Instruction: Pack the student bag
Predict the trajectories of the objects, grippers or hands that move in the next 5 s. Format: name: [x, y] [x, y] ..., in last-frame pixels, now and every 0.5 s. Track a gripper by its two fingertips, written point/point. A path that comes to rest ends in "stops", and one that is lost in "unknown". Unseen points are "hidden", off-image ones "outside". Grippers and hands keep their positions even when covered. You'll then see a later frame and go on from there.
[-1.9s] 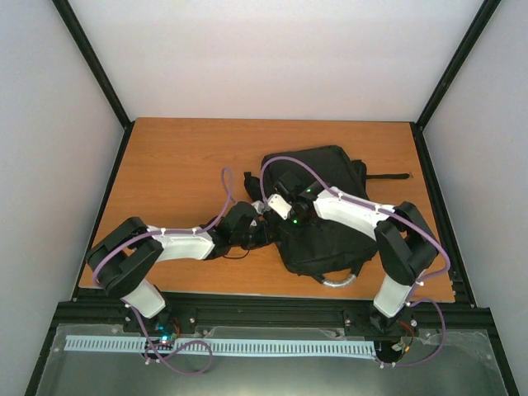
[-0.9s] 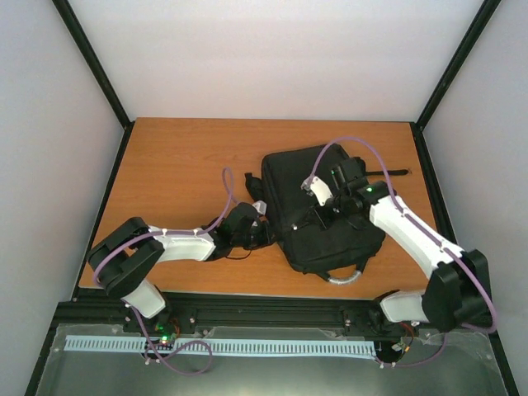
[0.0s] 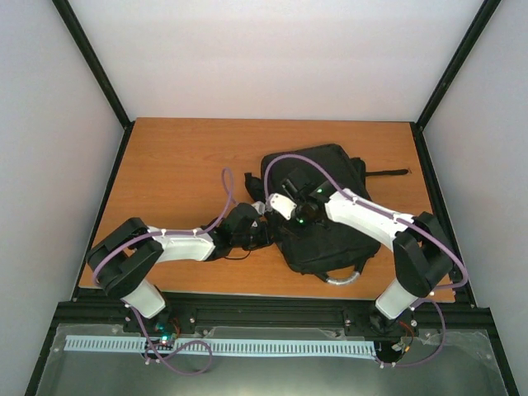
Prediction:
robot's left gripper: [278, 235]/[278, 235] [276, 236]/[276, 236] [276, 235]/[276, 235] [274, 236]/[274, 236] [268, 240]/[279, 236] [283, 245]/[293, 240] [293, 242]/[294, 241] [289, 242]/[290, 242] stops
robot's right gripper: [283, 234]/[288, 225] [287, 233]/[291, 225] [289, 227]/[289, 227] [314, 213]/[314, 213] [308, 222]/[311, 219] [306, 242]/[309, 237] [308, 242]/[312, 235] [301, 240]/[306, 235] [298, 251]/[302, 243] [291, 248]/[293, 242] [287, 244]/[290, 240]

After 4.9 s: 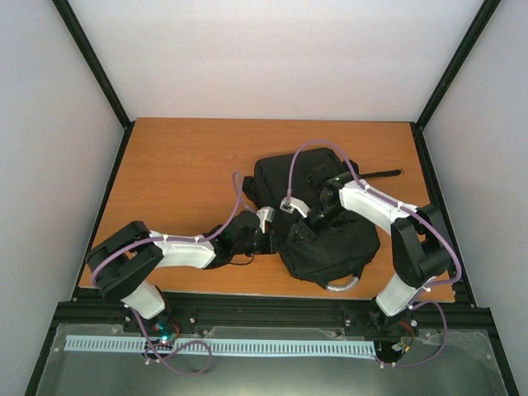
black backpack: [315, 216] [315, 216] [313, 216] [313, 216] [312, 216] [309, 215] [303, 215] [301, 215] [302, 215] [305, 212] [309, 210]
robot's left gripper: [286, 240]/[287, 240] [286, 240]/[286, 240] [284, 241]/[285, 241] [284, 241]/[284, 241] [284, 241]/[285, 241] [281, 241]/[282, 241] [274, 244]/[275, 244] [273, 243]/[273, 243] [274, 241]/[275, 241] [271, 236]/[280, 233] [268, 236]/[281, 228]
robot's right gripper: [287, 244]/[290, 240] [297, 232]/[301, 227] [296, 251]/[301, 245] [285, 245]/[290, 240] [284, 240]/[289, 236] [283, 239]/[288, 232] [276, 241]/[281, 235] [278, 236]/[278, 236] [283, 232]/[283, 232] [283, 231]/[286, 226] [286, 233]/[289, 229]

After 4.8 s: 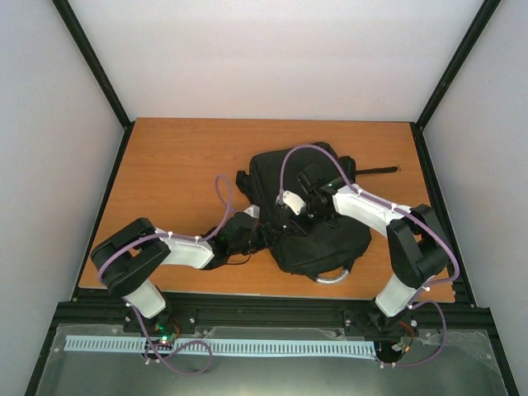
robot's left gripper: [270, 237]/[282, 231] [273, 233]/[281, 228] [281, 226]/[281, 226] [282, 225]/[282, 225] [280, 228]/[280, 228] [280, 228]/[280, 228] [279, 229]/[279, 229] [279, 230]/[279, 230] [278, 232]/[278, 232] stops
robot's right gripper: [286, 233]/[289, 229] [288, 235]/[290, 232] [292, 224]/[297, 217] [288, 227]/[292, 215] [287, 233]/[289, 223] [285, 237]/[285, 231] [282, 226]/[286, 220] [276, 229]/[279, 221] [279, 235]/[279, 231] [276, 238]/[277, 234] [281, 227]/[281, 227]

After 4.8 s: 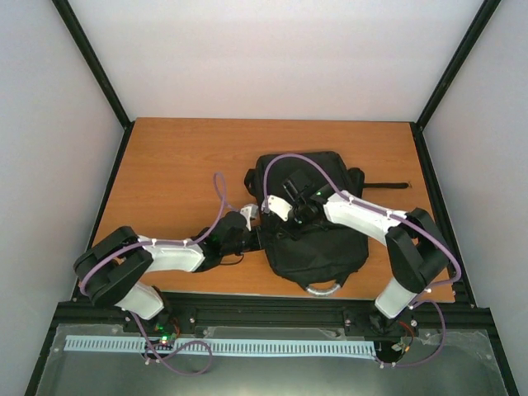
black backpack: [311, 218] [311, 218] [309, 217] [309, 217] [309, 218] [307, 219] [299, 219] [296, 218] [298, 216] [302, 212] [302, 212]
robot's left gripper: [274, 234]/[274, 234] [274, 231]/[274, 231] [254, 227]/[271, 218] [271, 217]/[276, 214] [274, 213]/[274, 213] [273, 216]/[274, 215] [266, 219]/[266, 218] [257, 218]/[258, 218] [265, 211]/[266, 211] [272, 203]/[273, 203] [271, 203]/[271, 203]
robot's right gripper: [278, 231]/[278, 231] [292, 216]/[292, 216] [289, 222]/[289, 222] [289, 234]/[293, 224] [281, 235]/[286, 226] [272, 233]/[278, 224] [265, 234]/[271, 228] [271, 228]/[271, 227] [283, 224]/[284, 209] [278, 216]/[273, 201] [279, 225]/[271, 213]

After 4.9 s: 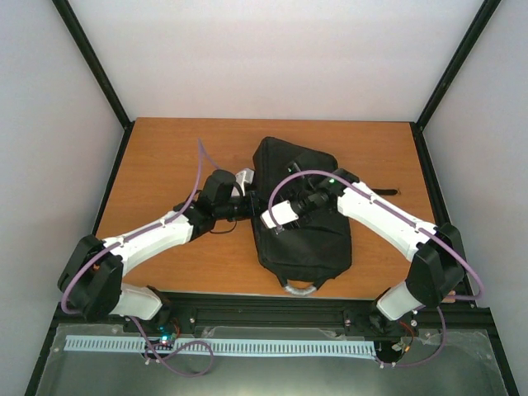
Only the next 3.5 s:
robot's left gripper: [270, 204]/[271, 203] [269, 206]/[270, 205] [269, 206]/[269, 205] [269, 205]/[270, 205] [268, 204]/[268, 204] [266, 204]/[267, 204] [261, 206]/[267, 204] [228, 186]/[256, 185]
robot's right gripper: [279, 225]/[271, 212] [276, 226]/[274, 223] [276, 224]/[276, 224] [297, 224]/[297, 224] [326, 224]/[326, 224] [348, 230]/[348, 230] [351, 229]/[350, 223] [340, 203]/[362, 177]

